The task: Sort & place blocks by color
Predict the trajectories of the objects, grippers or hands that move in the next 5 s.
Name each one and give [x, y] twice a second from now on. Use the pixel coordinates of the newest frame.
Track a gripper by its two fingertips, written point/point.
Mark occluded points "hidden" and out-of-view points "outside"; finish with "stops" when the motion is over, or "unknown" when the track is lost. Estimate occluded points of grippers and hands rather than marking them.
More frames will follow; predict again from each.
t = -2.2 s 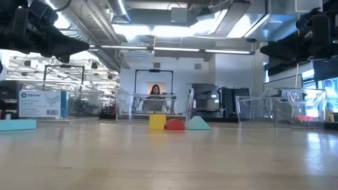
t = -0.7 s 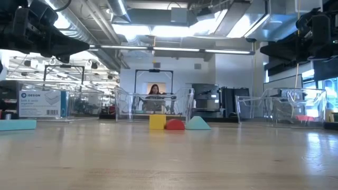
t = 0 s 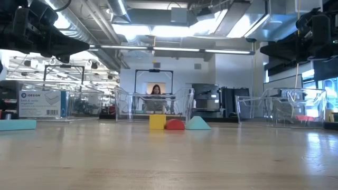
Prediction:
robot's right gripper: [260, 50]/[260, 51] [260, 50]/[260, 51] [260, 50]/[260, 51] [260, 50]/[260, 51] [260, 50]/[260, 51] [261, 49]/[260, 49] [263, 30]/[263, 31] outside/[264, 12] [330, 10]/[314, 44] outside outside

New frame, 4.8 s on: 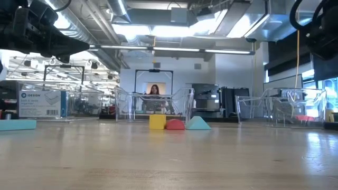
teal rectangular block: hidden hidden hidden hidden hidden hidden [233, 71] [232, 44] [226, 30] [240, 56] [262, 96]
robot's right gripper: outside outside outside outside outside outside [241, 77]/[239, 83] [228, 42]/[225, 47] [223, 25]/[221, 31] [233, 61]/[237, 60] [256, 99]/[260, 98]

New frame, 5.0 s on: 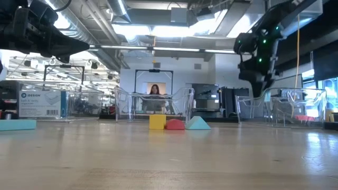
teal rectangular block: [262, 96] [267, 111] [266, 115] [265, 118] stops
robot's left gripper: [88, 47]/[88, 47] [88, 47]/[88, 47] [88, 47]/[88, 47] [88, 47]/[88, 47] [88, 47]/[88, 47] [88, 47]/[88, 47] [88, 47]/[88, 47] [89, 36]/[89, 36] [90, 6]/[89, 4] [114, 13]/[114, 8] [114, 20]/[115, 15]
robot's right gripper: [256, 99]/[260, 98] [262, 114]/[266, 113] [261, 119]/[265, 118] [260, 115]/[270, 114] [254, 95]/[264, 95] [226, 46]/[228, 57] [228, 23]/[224, 36] stops

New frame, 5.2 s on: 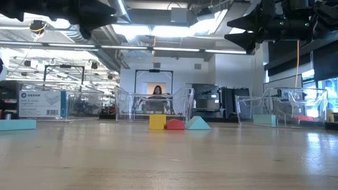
robot's left gripper: [118, 19]/[116, 12] [83, 37]/[83, 27] [16, 103]/[15, 101] [27, 114]/[25, 115] [26, 113]/[23, 115] [23, 113]/[20, 116] [31, 104]/[31, 104] [29, 102]/[25, 103] [34, 104]/[34, 104] [14, 116]/[16, 119] [9, 125]/[9, 131]

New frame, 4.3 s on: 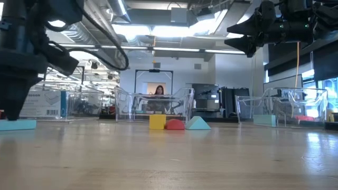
long flat teal block: [15, 125] [15, 125] [15, 125] [30, 113] [84, 74] [143, 35] [135, 38] [139, 32] [156, 33] [162, 34] [162, 35]
robot's left gripper: [13, 115]/[14, 119] [17, 120]/[20, 123] [8, 126]/[6, 131] [20, 122]/[16, 124] [126, 53]/[125, 51] [148, 21]/[148, 18] [138, 33]/[138, 30] [141, 23]/[140, 19] [160, 28]/[160, 24] [163, 29]/[164, 25] [163, 30]/[164, 26]
robot's right gripper: [227, 30]/[224, 42] [227, 30]/[224, 42] [227, 30]/[224, 42] [227, 30]/[224, 42] [227, 31]/[224, 42] [227, 36]/[225, 48] [226, 35]/[225, 45] [222, 29]/[219, 40] [194, 35]/[192, 45] [168, 38]/[166, 49] [158, 39]/[156, 50]

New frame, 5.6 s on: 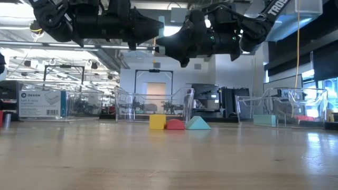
long flat teal block: [162, 35] [175, 38] [215, 37] [223, 41] [260, 89] [267, 106] [266, 123] stops
robot's left gripper: [163, 31]/[164, 25] [153, 32]/[153, 26] [128, 25]/[128, 19] stops
robot's right gripper: [157, 42]/[157, 48] [168, 45]/[167, 50] [210, 44]/[211, 48] [218, 50]/[220, 53] [264, 95]/[270, 94] [266, 103]/[275, 103] [259, 100]/[269, 101] [227, 68]/[231, 72] [223, 22]/[220, 29] [223, 18]/[220, 25] [223, 18]/[220, 25]

